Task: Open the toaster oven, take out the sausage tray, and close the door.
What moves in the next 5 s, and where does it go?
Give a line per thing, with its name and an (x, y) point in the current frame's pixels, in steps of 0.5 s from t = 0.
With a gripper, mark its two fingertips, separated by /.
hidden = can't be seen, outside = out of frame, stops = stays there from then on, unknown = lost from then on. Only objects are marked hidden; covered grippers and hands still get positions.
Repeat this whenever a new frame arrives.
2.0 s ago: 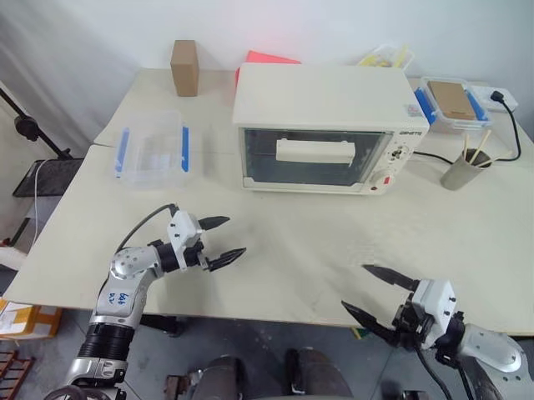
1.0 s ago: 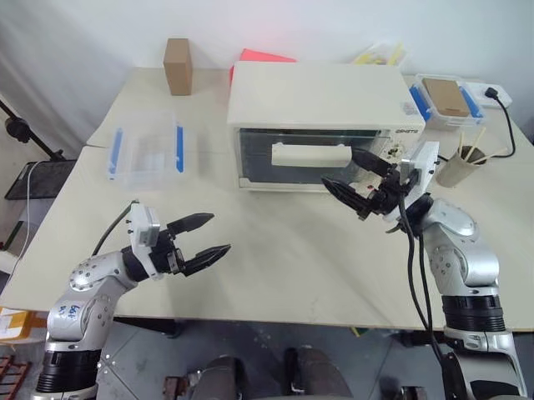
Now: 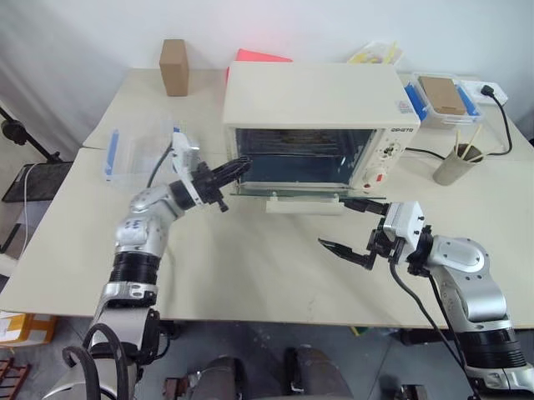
glass toaster oven door with white handle: (305, 196) (323, 204) (318, 205) (320, 207) (315, 216) (312, 225) (301, 224) (305, 224) (301, 223) (293, 217) (297, 215)
metal baking tray: (293, 138) (310, 141) (305, 142) (308, 142) (305, 143) (306, 142) (292, 140) (298, 138) (293, 138) (299, 140) (302, 166)
red sausage: hidden hidden hidden hidden hidden hidden hidden hidden hidden (275, 127) (276, 155)
left gripper: (248, 157)/(252, 163) (251, 201)/(255, 205) (237, 217)/(239, 220) (254, 171)/(256, 174) (283, 195)/(285, 198) (268, 218)/(270, 221) (221, 204)/(233, 219) (206, 202)/(232, 224) (227, 182)/(251, 205) (249, 142)/(270, 164) (246, 147)/(265, 165)
right gripper: (340, 202)/(317, 239) (398, 248)/(370, 278) (405, 225)/(373, 255) (409, 232)/(376, 261) (442, 235)/(400, 261) (406, 195)/(369, 228) (347, 159)/(313, 192) (299, 147)/(290, 158) (293, 145)/(289, 155) (290, 147)/(290, 152) (294, 179)/(295, 184)

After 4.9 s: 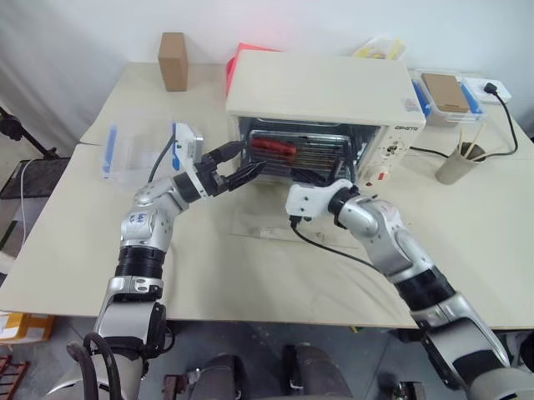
glass toaster oven door with white handle: (295, 215) (305, 215) (304, 215) (303, 215) (301, 215) (298, 215) (298, 215) (299, 215) (305, 164) (318, 152) (318, 153)
metal baking tray: (299, 156) (313, 205) (307, 192) (293, 189) (282, 189) (251, 197) (191, 208) (158, 209) (162, 216) (214, 226) (281, 236)
red sausage: (273, 147) (287, 188) (279, 172) (265, 174) (256, 186) (231, 207) (185, 218) (163, 219) (170, 225) (216, 235) (276, 249)
left gripper: (247, 144)/(267, 162) (244, 159)/(258, 178) (239, 198)/(237, 201) (251, 198)/(248, 204) (249, 199)/(247, 205) (221, 209)/(219, 214) (171, 226)/(170, 231) (145, 231)/(145, 237) (149, 238)/(149, 244) (193, 243)/(191, 248) (250, 244)/(247, 248)
right gripper: (291, 169)/(291, 174) (306, 219)/(308, 224) (300, 208)/(301, 213) (287, 207)/(289, 212) (287, 206)/(286, 220) (329, 210)/(323, 226) (366, 229)/(363, 234) (353, 241)/(354, 244) (365, 188)/(364, 191) (375, 193)/(369, 203) (411, 230)/(390, 269)

